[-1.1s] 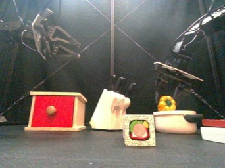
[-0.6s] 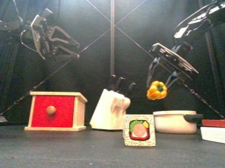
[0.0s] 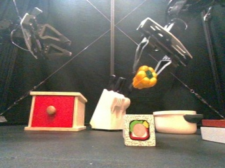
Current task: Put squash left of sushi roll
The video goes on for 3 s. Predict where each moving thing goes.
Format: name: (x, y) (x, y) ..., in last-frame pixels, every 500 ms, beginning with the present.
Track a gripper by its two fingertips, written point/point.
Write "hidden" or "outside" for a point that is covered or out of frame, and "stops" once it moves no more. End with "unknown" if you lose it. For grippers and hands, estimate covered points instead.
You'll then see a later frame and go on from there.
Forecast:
yellow bell pepper: (144, 78) (108, 75) (71, 91) (55, 107) (53, 122) stops
right gripper: (134, 73)/(153, 79) (95, 69)/(116, 80) (57, 84)/(82, 97) (41, 95)/(69, 112) (39, 102)/(70, 124) (36, 103)/(73, 128) (28, 100)/(68, 127)

